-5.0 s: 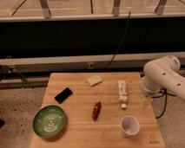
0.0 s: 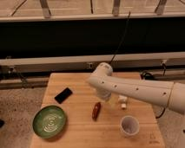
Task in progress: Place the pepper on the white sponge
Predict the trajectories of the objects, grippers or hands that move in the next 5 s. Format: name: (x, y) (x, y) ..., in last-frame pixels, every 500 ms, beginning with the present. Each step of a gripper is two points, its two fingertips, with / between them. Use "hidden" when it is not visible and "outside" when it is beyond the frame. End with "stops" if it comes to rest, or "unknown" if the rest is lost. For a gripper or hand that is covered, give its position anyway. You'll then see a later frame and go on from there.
robot's right gripper: (112, 105)/(95, 94) (110, 107)/(93, 98) (109, 109)/(91, 101) (108, 109)/(90, 102) (107, 110)/(90, 103) (107, 110)/(89, 103) (106, 110)/(88, 104) (106, 109)/(87, 104) stops

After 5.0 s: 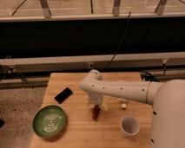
robot's right gripper: (105, 108)/(87, 105) (105, 108)/(86, 105) (105, 107)/(86, 105) (104, 107)/(86, 106) (104, 106)/(86, 105) (104, 106)/(86, 106) (104, 105)/(86, 105) stops

